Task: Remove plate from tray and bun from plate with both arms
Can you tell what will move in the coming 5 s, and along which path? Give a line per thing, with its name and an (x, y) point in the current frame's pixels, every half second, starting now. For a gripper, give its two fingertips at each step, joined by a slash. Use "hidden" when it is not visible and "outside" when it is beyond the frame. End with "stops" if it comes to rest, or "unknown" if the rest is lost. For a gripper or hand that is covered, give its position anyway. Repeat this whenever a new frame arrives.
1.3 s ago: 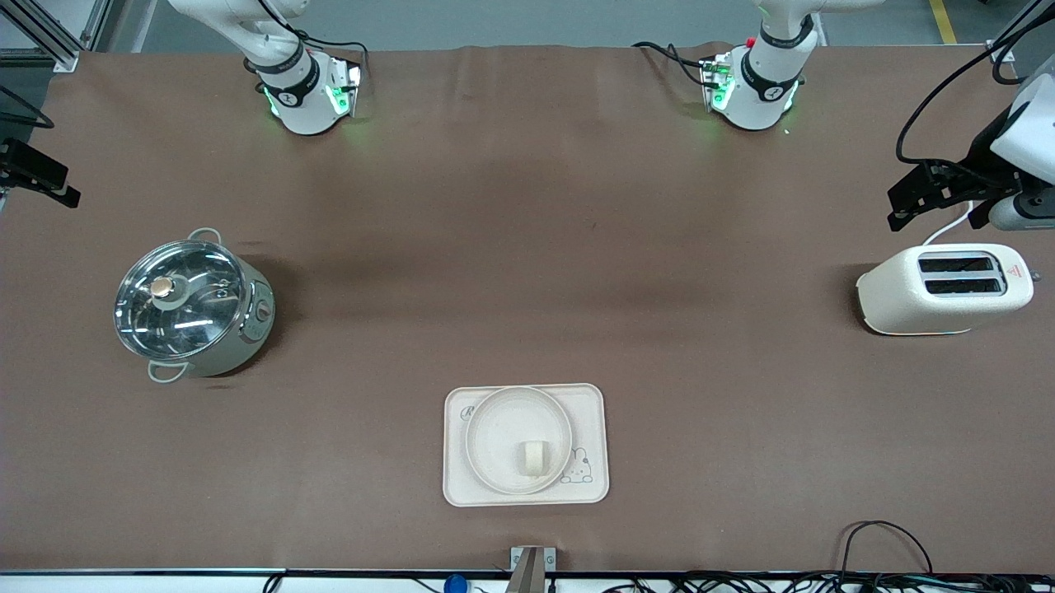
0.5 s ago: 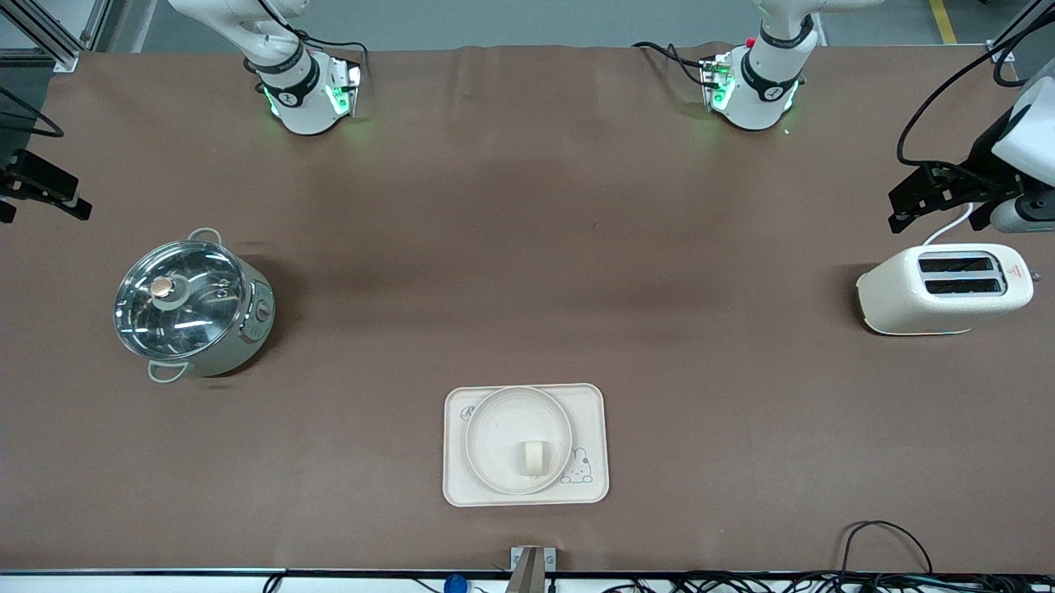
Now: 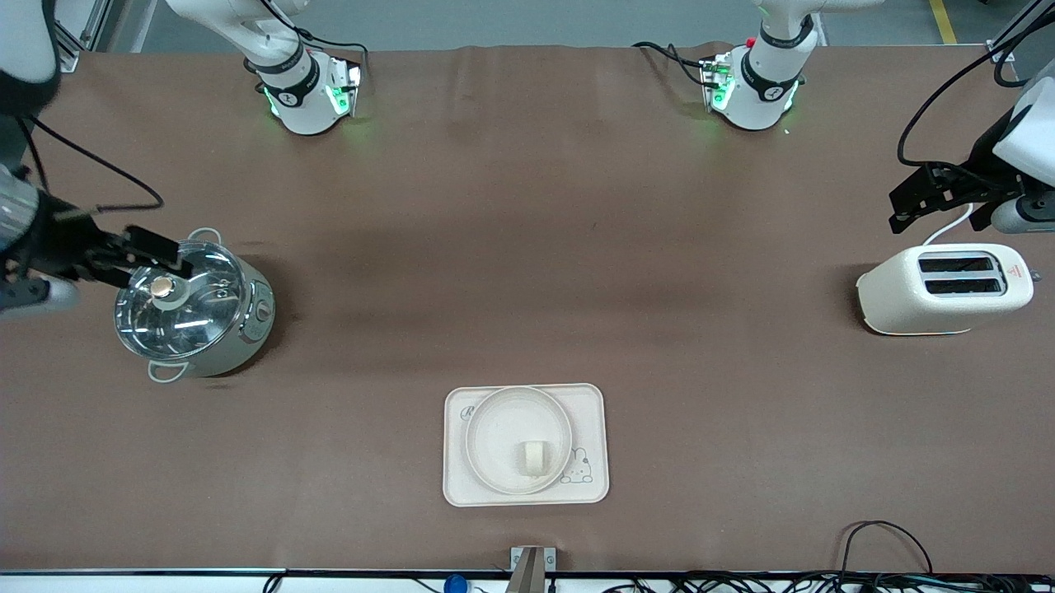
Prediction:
round cream plate: (519, 440) (519, 440) (519, 440) (519, 440) (519, 440) (519, 440) (519, 440) (524, 455) (548, 450) (565, 380) (553, 360)
small pale bun: (534, 458) (534, 458) (534, 458) (534, 458) (534, 458) (534, 458) (534, 458) (533, 473) (511, 450) (534, 387) (522, 368)
robot's right gripper: (126, 279)/(183, 269) (232, 321)/(282, 320) (361, 373)/(403, 381) (407, 409)/(446, 420) (439, 433)/(474, 447) (456, 442)/(477, 450) (463, 444)/(475, 447) (478, 444)/(479, 445) (497, 439)/(499, 439) (517, 379)/(518, 379) (514, 317)/(516, 317)

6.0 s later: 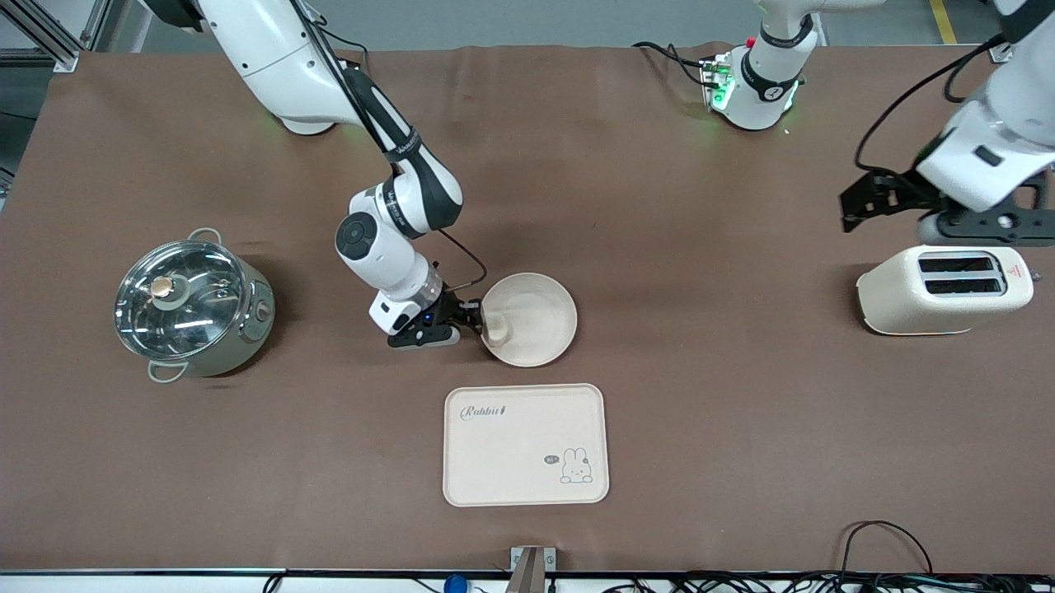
robot's left gripper: (848, 227)/(919, 228) (669, 266)/(728, 265) (537, 307)/(587, 306) (494, 316)/(538, 311) (485, 328)/(527, 323) (476, 326)/(517, 323) (483, 331)/(510, 329) (498, 336)/(503, 335) (604, 343)/(607, 343) (693, 352)/(697, 352) (690, 347)/(708, 348)
robot's right gripper: (460, 333)/(479, 330) (398, 350)/(439, 347) (247, 334)/(298, 330) (119, 289)/(187, 287) (18, 202)/(91, 209) (28, 186)/(98, 193) (26, 175)/(96, 183) stops

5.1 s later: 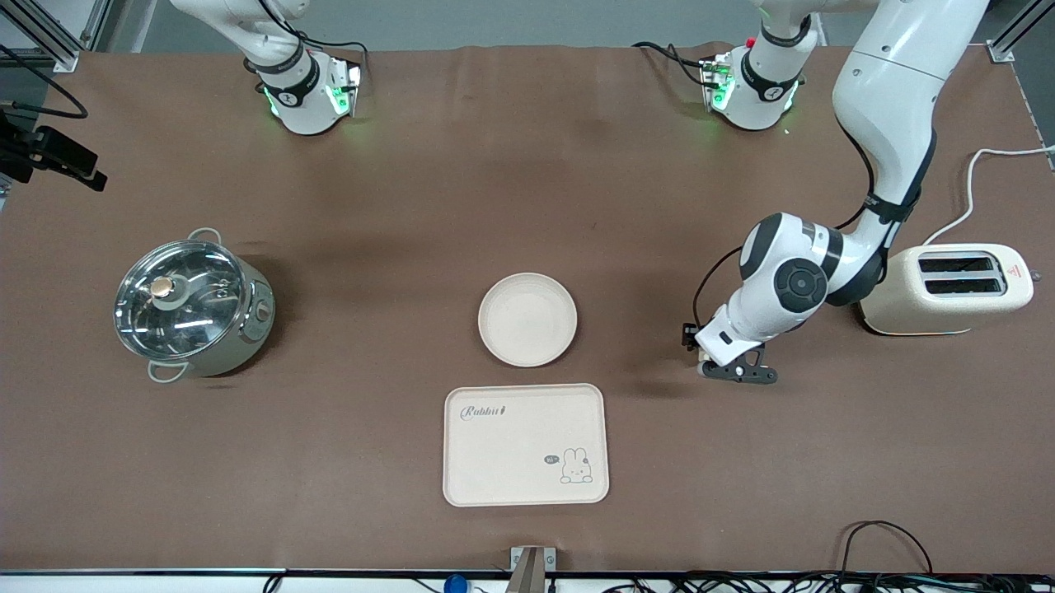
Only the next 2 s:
robot's left gripper: (690, 347)/(714, 350) (687, 346)/(731, 351) (769, 355)/(824, 363) (876, 275)/(949, 280) (904, 215)/(981, 215)

